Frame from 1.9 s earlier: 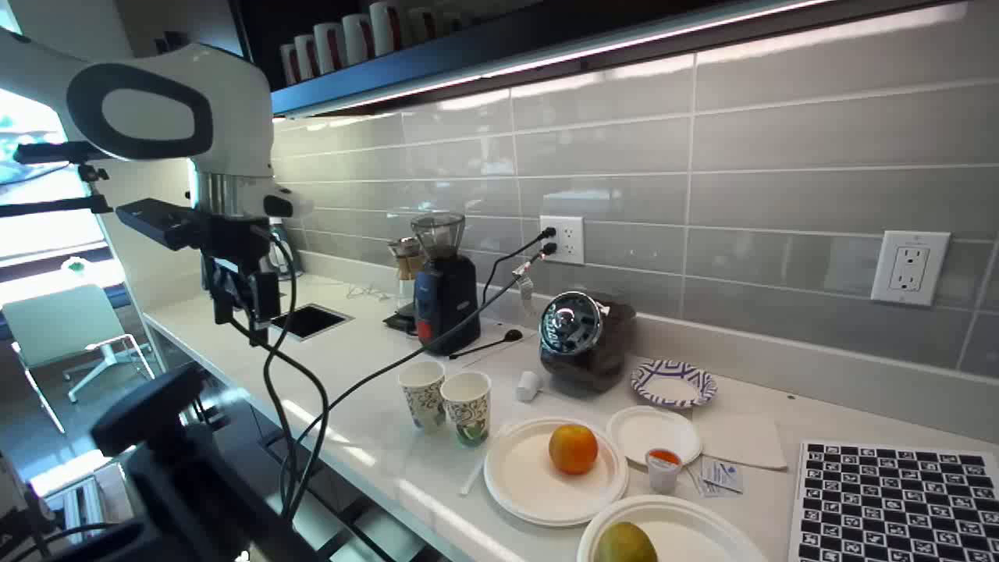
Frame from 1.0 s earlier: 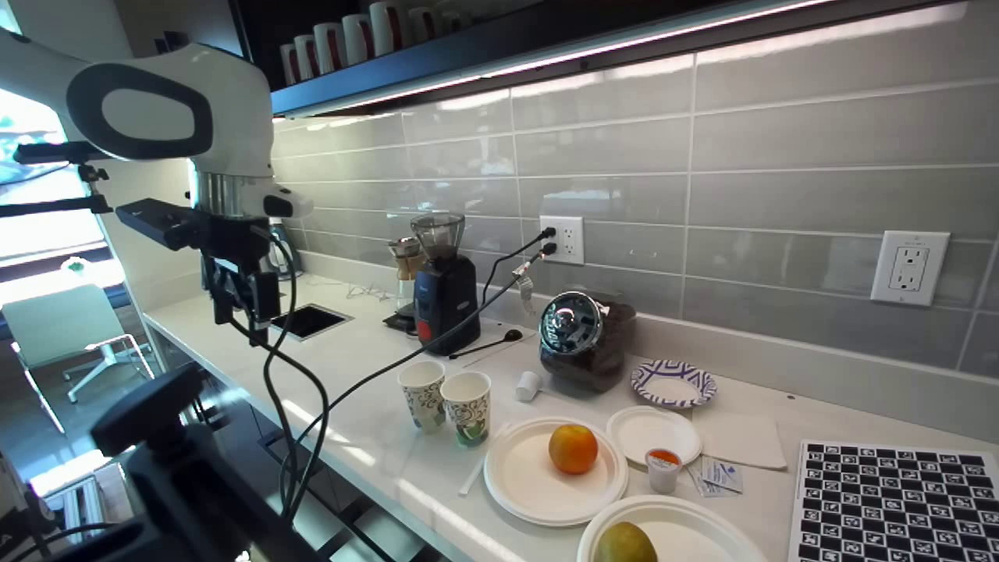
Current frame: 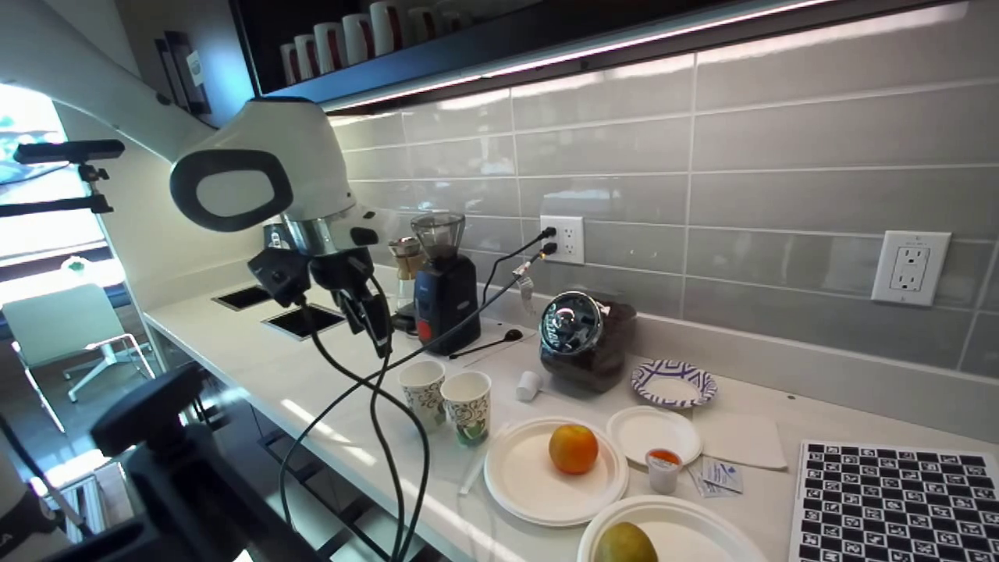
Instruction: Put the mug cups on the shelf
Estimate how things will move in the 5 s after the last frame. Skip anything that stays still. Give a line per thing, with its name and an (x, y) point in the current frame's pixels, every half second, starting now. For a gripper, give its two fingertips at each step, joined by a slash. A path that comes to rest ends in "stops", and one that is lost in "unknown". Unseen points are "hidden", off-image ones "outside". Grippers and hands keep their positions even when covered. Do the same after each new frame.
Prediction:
patterned paper cup: (423, 395) (423, 395) (423, 395) (423, 395) (423, 395) (423, 395) (424, 395) (432, 392) (440, 389) (420, 332) (398, 276)
patterned paper cup: (467, 407) (467, 407) (467, 407) (467, 407) (467, 407) (467, 407) (467, 407) (470, 402) (473, 397) (453, 335) (431, 274)
gripper: (385, 354)/(361, 332) (390, 354)/(365, 334) (425, 355)/(389, 350) (443, 367)/(403, 365) (451, 373)/(412, 367) (460, 376)/(423, 367) (461, 387)/(434, 379) (454, 389)/(447, 387) (459, 380)/(457, 380) (451, 340)/(449, 339) (416, 255)/(414, 255)

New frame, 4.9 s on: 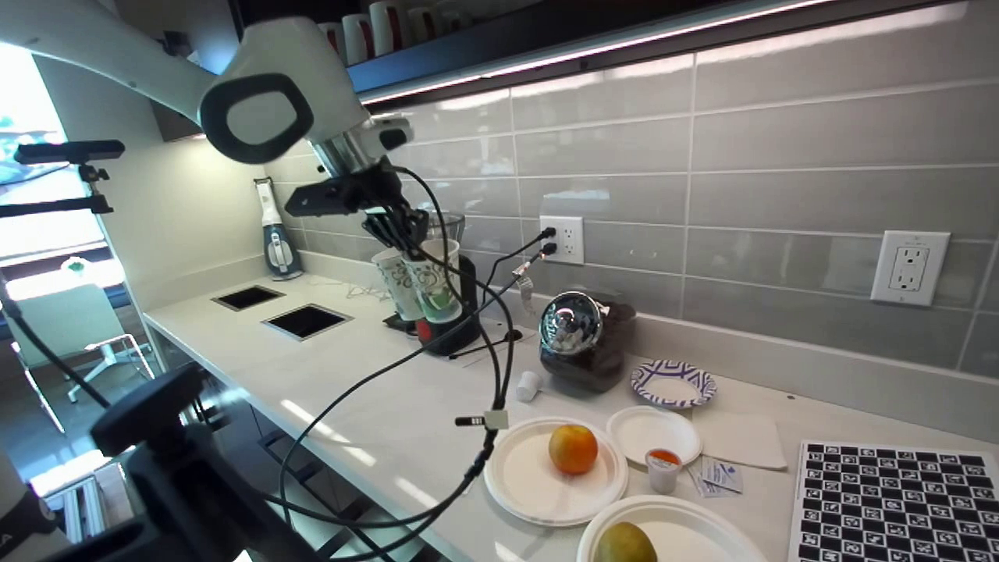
patterned paper cup: (403, 283) (370, 235) (365, 204) (351, 99) (354, 30) (363, 11) (372, 4) (378, 4) (396, 4) (410, 6) (422, 10)
patterned paper cup: (435, 281) (402, 228) (395, 194) (384, 84) (390, 18) (400, 3) (409, 0) (418, 0) (433, 0) (446, 0) (456, 0)
gripper: (422, 267)/(421, 267) (378, 195)/(376, 195) (377, 191)/(376, 191) (371, 66)/(369, 67) outside outside outside outside outside outside outside

